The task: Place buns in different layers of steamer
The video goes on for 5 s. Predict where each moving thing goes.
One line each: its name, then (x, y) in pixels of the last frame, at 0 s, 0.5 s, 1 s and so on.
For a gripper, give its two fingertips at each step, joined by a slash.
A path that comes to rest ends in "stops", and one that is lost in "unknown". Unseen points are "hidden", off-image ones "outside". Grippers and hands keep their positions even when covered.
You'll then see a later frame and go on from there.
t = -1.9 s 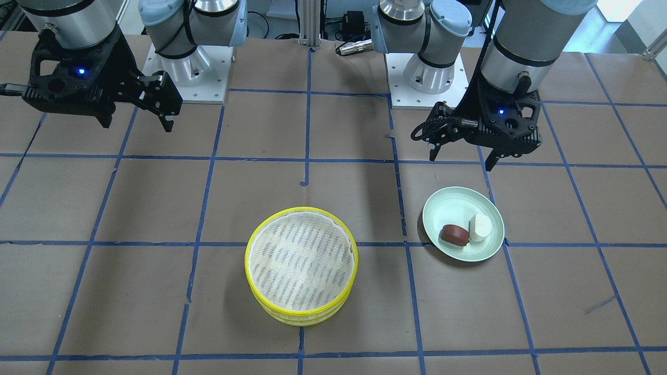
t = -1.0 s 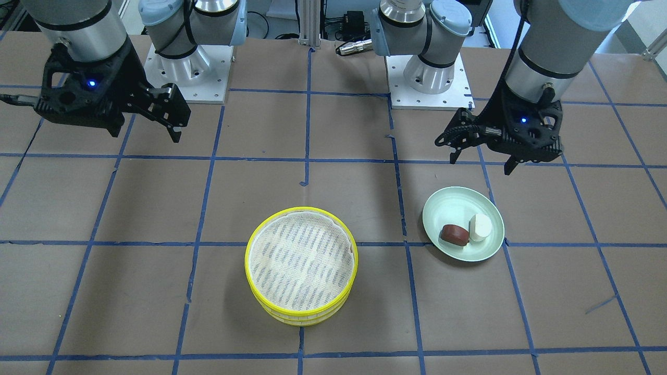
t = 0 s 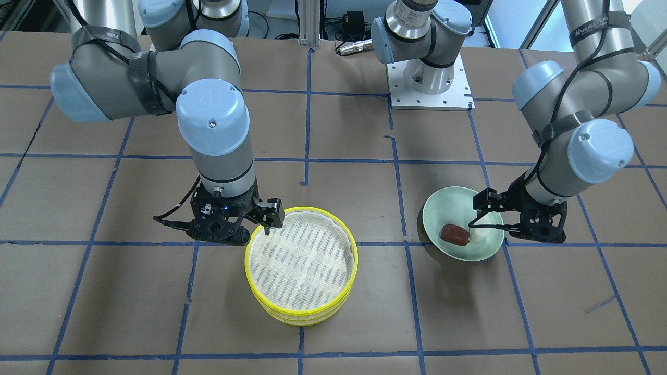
yellow-rimmed steamer layer: (301, 262) (301, 262) (301, 262) (285, 252) (221, 245) (157, 238) (157, 236) (174, 236) (191, 236) (226, 242) (265, 250)
white bun: (480, 226) (480, 226) (480, 226) (473, 227) (445, 231) (417, 236) (383, 249) (347, 264) (311, 279) hidden hidden
robot's left gripper: (518, 218)/(479, 212) (504, 227)/(468, 221) (492, 226)/(470, 222) (483, 227)/(482, 227) (495, 230)/(493, 230) (438, 228)/(436, 228) (342, 248)/(340, 247) (318, 256)/(301, 255) (385, 250)/(343, 244) (481, 241)/(440, 232) (482, 248)/(446, 238)
robot's right gripper: (266, 231)/(221, 224) (271, 251)/(231, 246) (257, 251)/(248, 250) (249, 240)/(245, 239) (197, 228)/(193, 227) (101, 224)/(96, 222) (90, 215)/(85, 214) (94, 215)/(89, 214) (131, 216)/(126, 215) (208, 226)/(204, 224) (253, 238)/(249, 236)

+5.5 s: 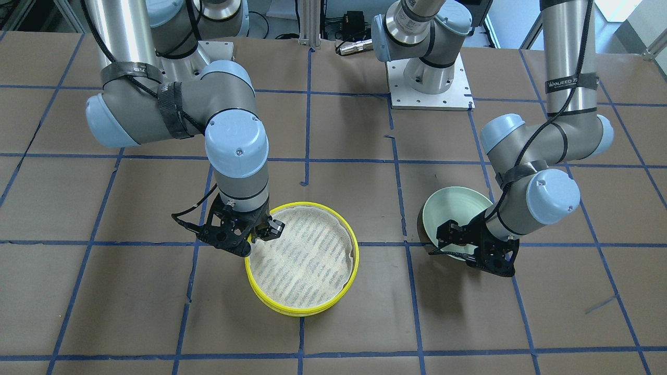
brown bun: hidden hidden hidden hidden hidden (420, 230) (391, 229) (362, 229) (334, 228) (309, 227) (295, 225)
robot's left gripper: (474, 253)/(441, 243) (462, 245)/(440, 238) (468, 243)/(462, 241) (472, 241)/(465, 240) (445, 244)/(438, 242) (431, 243)/(424, 242) (427, 243)/(420, 242) (398, 240)/(391, 239) (332, 238)/(326, 237) (332, 236)/(293, 231) (377, 236)/(331, 228)
robot's right gripper: (254, 238)/(251, 237) (254, 234)/(250, 232) (254, 229)/(251, 228) (254, 230)/(251, 229) (253, 231)/(249, 229) (253, 233)/(250, 232) (259, 235)/(243, 229) (235, 242)/(193, 226) (151, 176)/(98, 162) (154, 124)/(94, 122) (159, 127)/(100, 128)

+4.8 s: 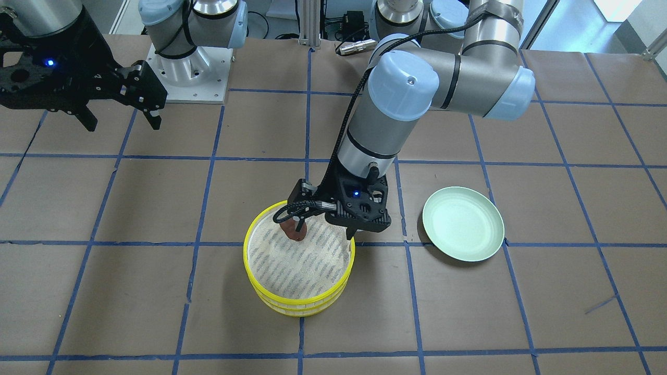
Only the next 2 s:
robot's left gripper: (346, 236)/(300, 229) (448, 218)/(401, 212) (485, 172)/(438, 169) stops

